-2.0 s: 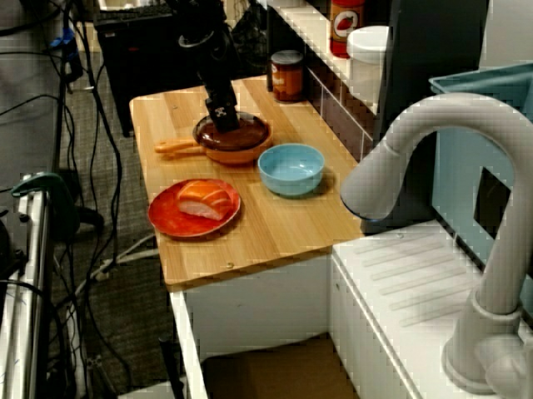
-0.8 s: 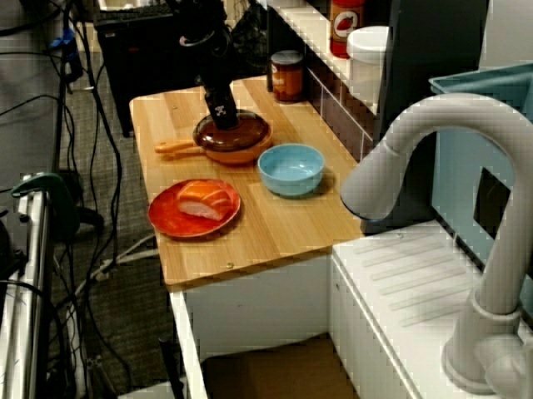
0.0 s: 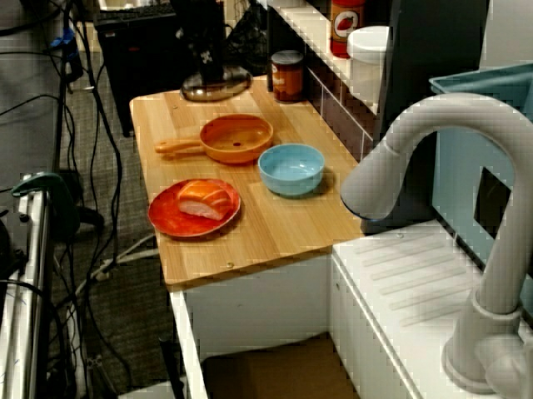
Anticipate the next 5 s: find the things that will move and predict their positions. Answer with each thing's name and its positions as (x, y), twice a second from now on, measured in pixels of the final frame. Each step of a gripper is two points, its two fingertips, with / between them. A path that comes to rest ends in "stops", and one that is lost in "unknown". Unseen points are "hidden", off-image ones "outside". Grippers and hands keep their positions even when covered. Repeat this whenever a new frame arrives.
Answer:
dark lid with yellow knob: (217, 83) (193, 66) (195, 82) (196, 93) (197, 102) stops
black robot gripper: (212, 79)/(214, 71) (189, 61)/(191, 54) (192, 78)/(194, 69) (195, 84)/(196, 73) (197, 85)/(198, 70) (199, 85)/(200, 70) (206, 103)/(207, 84) (200, 112)/(202, 91) (191, 120)/(195, 98) (176, 128)/(182, 104) (174, 137)/(181, 112)

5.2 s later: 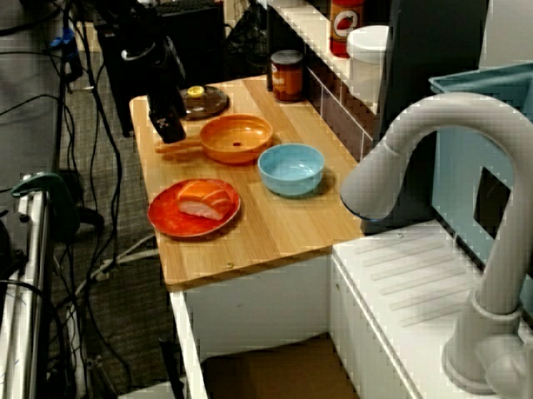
orange pan: (227, 140) (227, 140) (227, 140) (227, 133) (221, 113) (218, 101) (217, 85) (216, 75) stops
black robot gripper: (174, 140)/(182, 116) (177, 152)/(183, 127) (181, 157)/(185, 137) (184, 152)/(186, 135) (178, 128)/(182, 114) (175, 120)/(179, 106) (174, 109)/(177, 95) (171, 102)/(175, 88) (168, 101)/(172, 86) (167, 102)/(172, 87) (167, 105)/(171, 90)

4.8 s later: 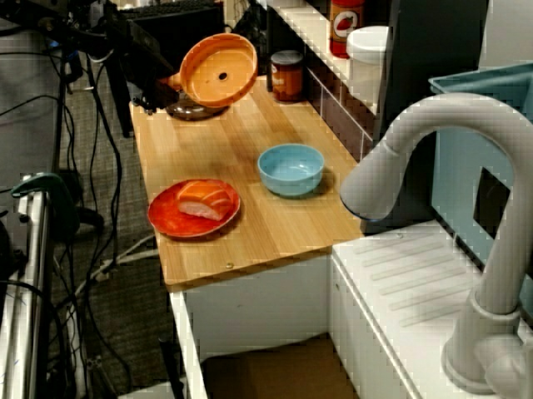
orange pan: (212, 72) (213, 78) (219, 79) (225, 82) (232, 88) (237, 95) (236, 109) (235, 126) (234, 136) stops
black robot gripper: (167, 104)/(172, 89) (168, 106)/(172, 91) (173, 103)/(177, 88) (179, 103)/(183, 89) (188, 109)/(191, 95) (194, 115)/(197, 100) (193, 126)/(196, 112) (191, 139)/(194, 124) (188, 147)/(192, 127) (184, 140)/(191, 115) (178, 130)/(189, 107)

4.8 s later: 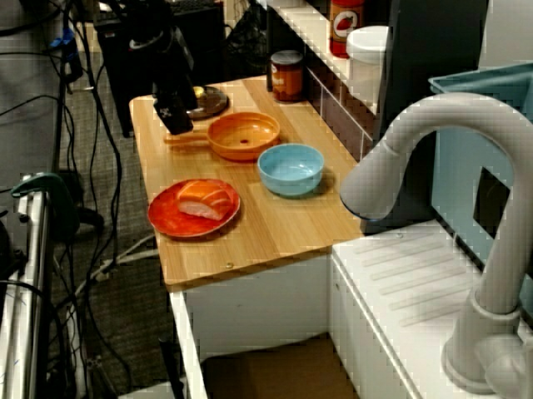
black robot gripper: (181, 132)/(190, 109) (174, 130)/(188, 107) (170, 138)/(189, 116) (176, 150)/(198, 128) (180, 159)/(203, 136) (184, 167)/(209, 145) (185, 173)/(209, 149) (181, 176)/(202, 149) (179, 184)/(197, 155) (178, 200)/(196, 171) (185, 222)/(202, 186)

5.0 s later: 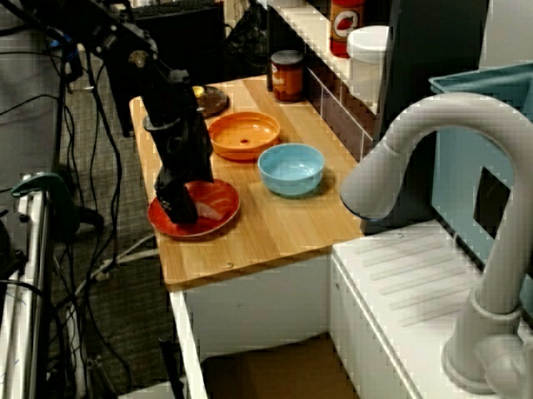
toy salmon sushi: (204, 199) (212, 194) (212, 147) (232, 119) (244, 120) (248, 127) stops
black robot gripper: (185, 222)/(202, 186) (198, 216)/(211, 183) (199, 168)/(210, 139) (223, 140)/(229, 113) (241, 132)/(243, 110) (241, 132)/(245, 109) (228, 123)/(234, 100) (215, 112)/(221, 90) (204, 100)/(209, 81) (193, 90)/(197, 73) (186, 87)/(190, 70)

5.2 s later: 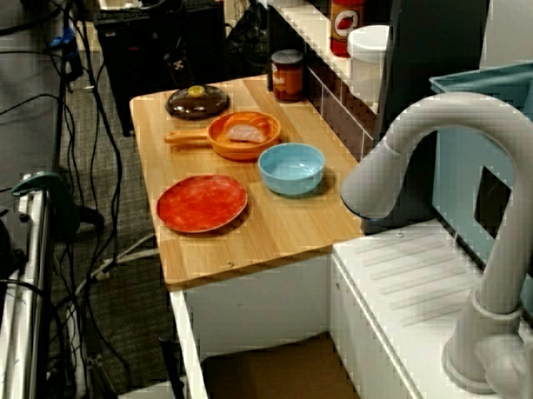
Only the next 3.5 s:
black robot gripper: (184, 86)/(188, 69) (192, 95)/(195, 77) (198, 101)/(200, 82) (196, 99)/(198, 86) (194, 100)/(196, 90) (190, 96)/(192, 86) (187, 80)/(189, 73) (189, 81)/(191, 75)

